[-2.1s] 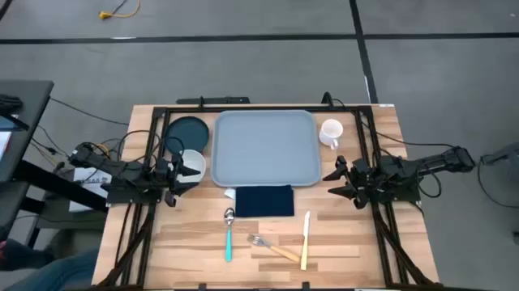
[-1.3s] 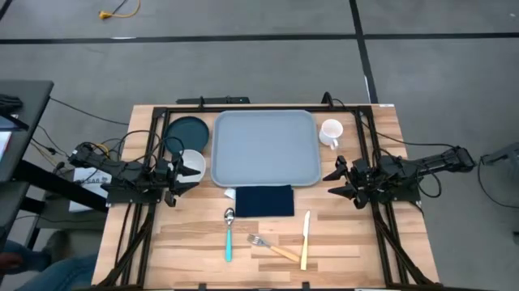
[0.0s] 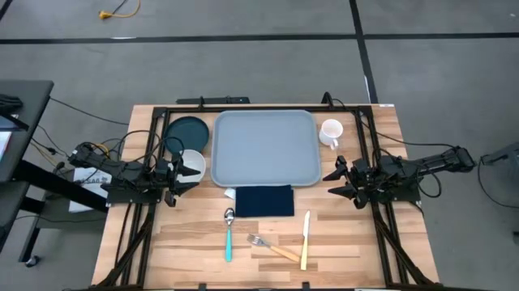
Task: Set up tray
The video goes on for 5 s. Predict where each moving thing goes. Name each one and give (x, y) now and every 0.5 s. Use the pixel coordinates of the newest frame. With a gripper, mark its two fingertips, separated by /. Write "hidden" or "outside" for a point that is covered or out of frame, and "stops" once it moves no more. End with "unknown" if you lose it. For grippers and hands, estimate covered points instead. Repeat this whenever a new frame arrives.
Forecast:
robot's left gripper: (201, 173)/(199, 183) (201, 173)/(199, 183) (201, 173)/(199, 183) (201, 173)/(199, 183) (201, 173)/(199, 183) (201, 173)/(199, 183) (201, 173)/(199, 183) (201, 173)/(199, 183) (201, 173)/(199, 183) (200, 173)/(200, 183) (198, 162)/(200, 172)

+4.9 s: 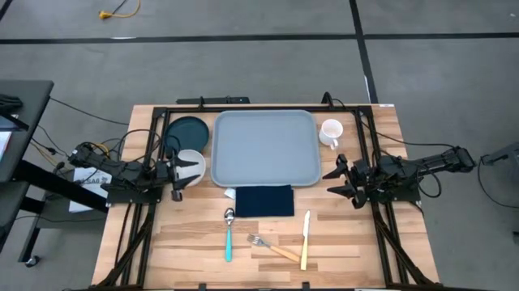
robot's right gripper: (326, 190)/(322, 179) (330, 187)/(327, 174) (343, 180)/(339, 167) (348, 172)/(343, 160) (332, 138)/(337, 131) (336, 122)/(342, 118) (334, 125)/(340, 122) (333, 147)/(338, 144) (330, 151)/(336, 149) (336, 150)/(344, 147) (335, 151)/(344, 147)

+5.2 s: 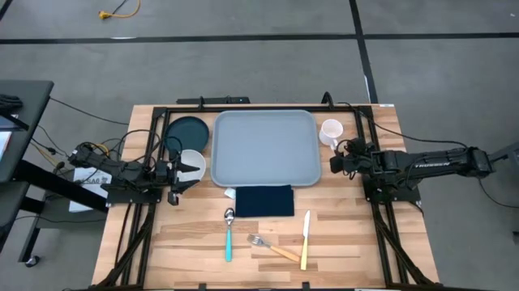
white mug: (331, 133) (331, 133) (331, 133) (331, 133) (331, 133) (330, 133) (319, 125) (301, 128) (292, 135) (282, 150) (274, 162)
robot's left gripper: (200, 169)/(200, 180) (200, 169)/(200, 180) (200, 169)/(200, 180) (200, 169)/(200, 180) (200, 169)/(200, 180) (200, 169)/(200, 180) (198, 167)/(198, 178) (197, 160)/(198, 170) (204, 162)/(205, 172) (231, 159)/(235, 170) (248, 151)/(252, 163)
robot's right gripper: (335, 151)/(343, 147) (334, 150)/(343, 146) (332, 148)/(341, 144) (331, 147)/(340, 144) (332, 146)/(338, 144) (333, 145)/(335, 144) (322, 138)/(323, 137) (306, 140)/(307, 138) (299, 148)/(300, 147) (288, 165)/(288, 163) (286, 170)/(286, 168)

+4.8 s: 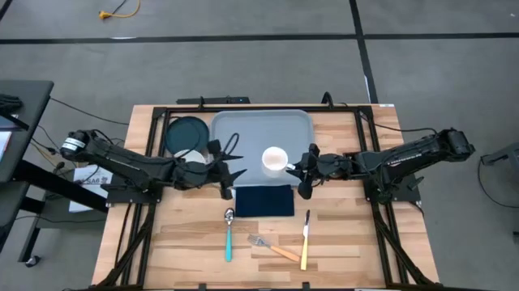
white mug: (275, 162) (273, 162) (272, 162) (272, 162) (272, 162) (272, 163) (273, 166) (273, 166) (276, 165) (285, 159) (292, 154)
robot's left gripper: (244, 156)/(247, 167) (258, 146)/(261, 156) (262, 140)/(267, 149) (263, 143)/(268, 152) (262, 144)/(266, 152) (260, 144)/(265, 152) (257, 145)/(262, 152) (262, 147)/(266, 154) (256, 149)/(260, 156) (259, 151)/(263, 159) (264, 148)/(268, 155)

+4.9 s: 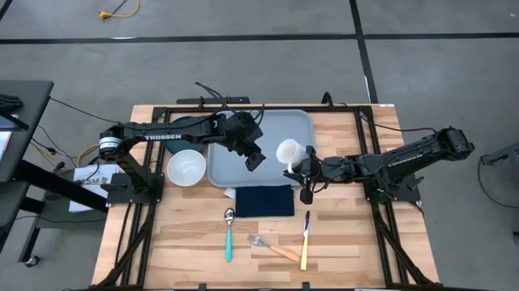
white mug: (292, 154) (293, 154) (292, 155) (291, 157) (288, 158) (280, 156) (269, 151) (242, 124) (227, 116) (224, 120) (223, 120)
robot's left gripper: (262, 150)/(266, 157) (269, 143)/(273, 151) (273, 139)/(276, 147) (282, 143)/(284, 150) (286, 144)/(289, 151) (285, 152)/(285, 152) (268, 145)/(268, 145) (227, 110)/(227, 110) (218, 110)/(218, 110) stops
robot's right gripper: (283, 175)/(284, 173) (283, 174)/(283, 174) (283, 178)/(283, 177) (283, 179)/(283, 178) (283, 180)/(283, 179) (283, 181)/(283, 178) (284, 182)/(285, 175) (284, 173)/(286, 165) (284, 160)/(287, 153) stops

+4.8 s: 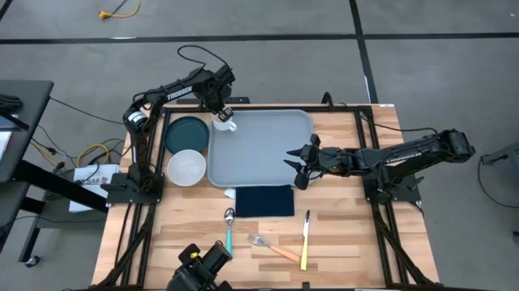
robot's left gripper: (217, 111)/(217, 112) (218, 110)/(218, 111) (221, 112)/(222, 113) (217, 110)/(219, 112) (213, 108)/(215, 110) (214, 109)/(216, 111) (213, 109)/(215, 111) (211, 109)/(213, 112) (214, 99)/(216, 101) (210, 92)/(213, 94) (192, 108)/(194, 110)

